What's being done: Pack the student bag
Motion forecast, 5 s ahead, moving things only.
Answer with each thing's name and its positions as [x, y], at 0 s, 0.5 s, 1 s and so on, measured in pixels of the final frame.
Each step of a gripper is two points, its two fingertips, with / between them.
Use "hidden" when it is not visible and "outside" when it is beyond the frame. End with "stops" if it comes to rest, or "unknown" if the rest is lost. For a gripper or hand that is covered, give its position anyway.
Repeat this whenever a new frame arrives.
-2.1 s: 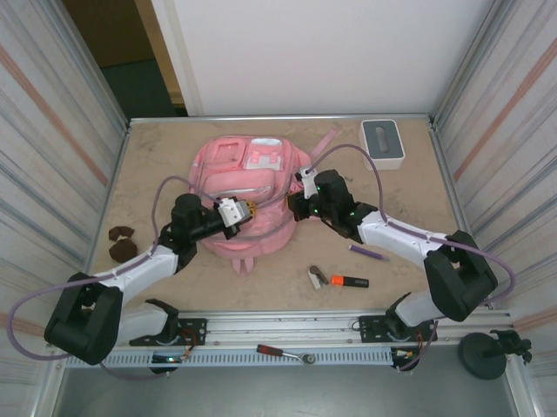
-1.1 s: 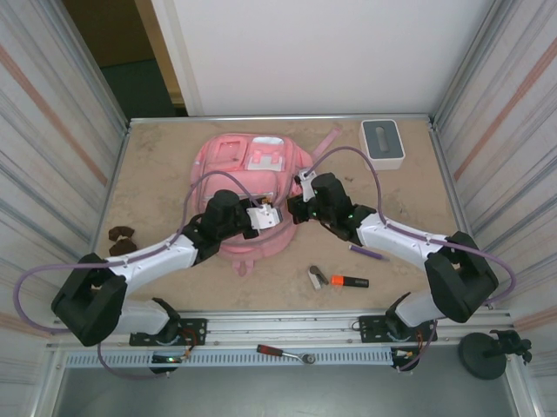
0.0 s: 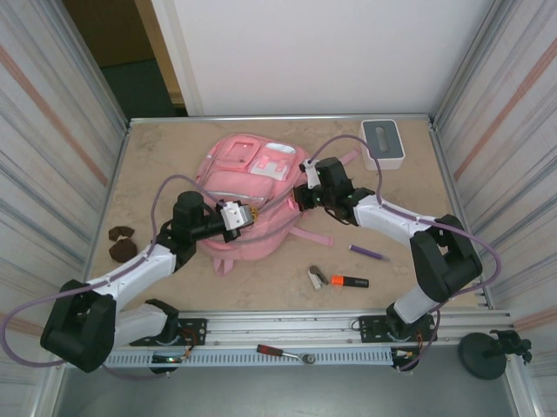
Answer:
pink backpack: [252, 196] [253, 196] [255, 196] [257, 192] [259, 186] [262, 179] stops
robot's left gripper: [257, 212]/[257, 214] [257, 213]/[258, 214] [259, 215]/[259, 217] [261, 214]/[261, 216] [236, 188]/[247, 199] [229, 183]/[252, 192] [231, 181]/[258, 192] [224, 184]/[251, 194] [219, 191]/[240, 198] [229, 196]/[235, 197] [228, 196]/[229, 196]
robot's right gripper: [297, 191]/[297, 191] [307, 182]/[318, 180] [300, 163]/[313, 167] [309, 167]/[310, 167] [323, 178]/[323, 179] [306, 188]/[315, 190] [294, 189]/[306, 189] stops

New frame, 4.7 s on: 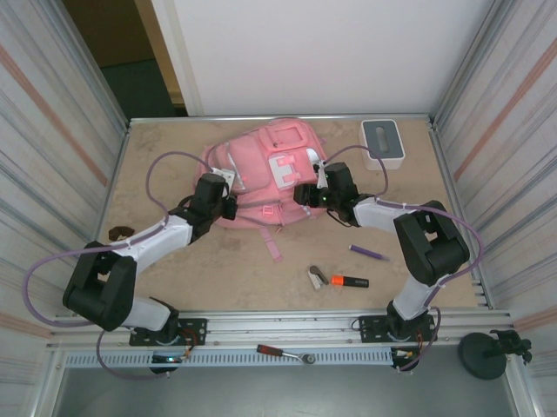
robot's left gripper: [229, 196]/[232, 197] [227, 196]/[230, 197] [229, 199]/[235, 201] [232, 197]/[233, 198] [242, 203]/[242, 203] [238, 207]/[239, 207] [239, 207]/[240, 207] [243, 207]/[243, 207] [244, 209]/[245, 209] stops
robot's right gripper: [296, 192]/[308, 192] [298, 192]/[309, 192] [298, 192]/[309, 192] [307, 189]/[319, 190] [296, 204]/[311, 206] [301, 190]/[315, 194] [308, 191]/[323, 193] [287, 214]/[301, 213] [282, 199]/[295, 200] [267, 191]/[280, 195] [274, 192]/[275, 193]

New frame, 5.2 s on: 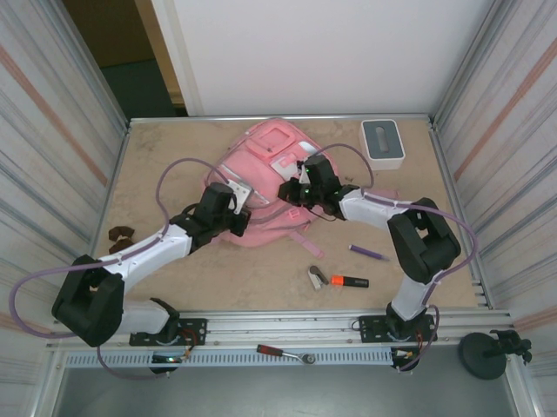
pink backpack: [272, 184] [276, 189] [276, 191] [276, 197] [276, 197] [277, 197] [280, 195] [277, 193] stops
robot's left gripper: [246, 212]/[247, 212] [245, 210]/[246, 211] [268, 220]/[268, 220] [284, 223]/[284, 224] [283, 223]/[283, 223] [262, 218]/[263, 218] [244, 213]/[244, 214] [264, 223]/[265, 224] [253, 218]/[253, 218] [241, 212]/[242, 213] [228, 201]/[239, 207]
robot's right gripper: [280, 192]/[280, 192] [294, 191]/[295, 191] [299, 185]/[300, 185] [309, 191]/[321, 195] [307, 197]/[309, 198] [310, 192]/[311, 192] [314, 189]/[315, 189] [313, 179]/[314, 179] stops

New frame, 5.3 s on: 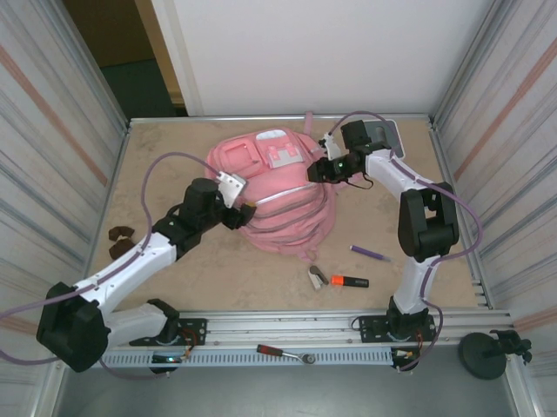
purple pen: [368, 253] [368, 253] [368, 253] [368, 253] [369, 251] [373, 240] [377, 229] [346, 200] [305, 186] [280, 189] hidden
robot's left gripper: [234, 191]/[253, 205] [280, 189]/[295, 214] [278, 189]/[289, 207] [273, 183]/[282, 196] [278, 191]/[279, 191] [278, 191]/[279, 192] [278, 190]/[279, 191] [275, 180]/[277, 181] [275, 166]/[276, 166] stops
robot's right gripper: [307, 178]/[313, 178] [336, 176]/[355, 178] [347, 204]/[371, 204] [348, 223]/[372, 212] [350, 250]/[367, 235] [355, 254]/[364, 246] [373, 234]/[375, 232] [352, 180]/[354, 180] [299, 166]/[300, 166] [287, 175]/[291, 180] [296, 174]/[311, 180]

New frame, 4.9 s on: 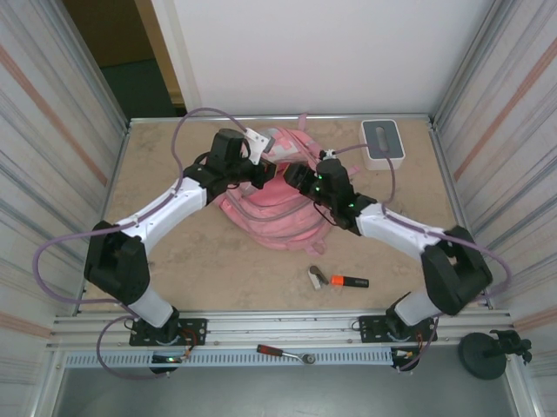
small grey stapler: [318, 277] [318, 277] [318, 277] hidden hidden hidden [274, 187] stops
robot's right gripper: [288, 170]/[301, 177] [324, 223]/[346, 222] [310, 278]/[333, 268] [303, 277]/[311, 273] [284, 210]/[291, 209] [278, 181]/[289, 183] [293, 195]/[316, 196] [329, 264]/[355, 265] [329, 284]/[355, 288] [332, 268]/[357, 275] [341, 267]/[366, 275]

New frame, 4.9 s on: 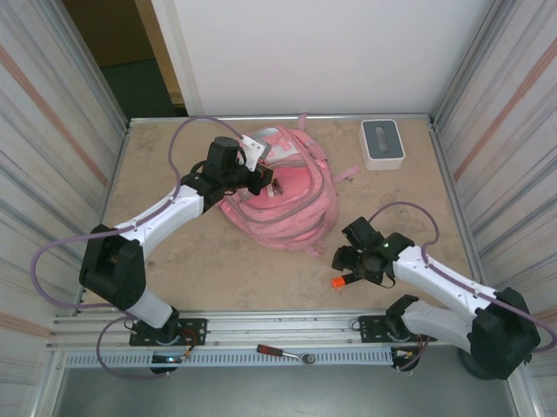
orange and black highlighter: [349, 278] [349, 278] [346, 278] [342, 279] [326, 252] [298, 200] [290, 179] [288, 179] [285, 178] [285, 180] hidden
robot's left gripper: [272, 172]/[273, 173] [273, 173]/[274, 174] [273, 173]/[274, 174] [273, 173]/[274, 174] [273, 173]/[274, 174] [273, 166]/[275, 167] [275, 167]/[276, 168] [275, 167]/[276, 168] [276, 169]/[277, 169] [286, 189]/[292, 193] [259, 184]/[275, 195]
robot's right gripper: [340, 264]/[364, 272] [337, 274]/[362, 281] [330, 269]/[347, 272] [333, 277]/[345, 277] [324, 257]/[330, 257] [292, 191]/[297, 193] [288, 171]/[294, 177] [286, 177]/[294, 181] [283, 174]/[287, 176] [327, 178]/[342, 183] [303, 190]/[320, 193]

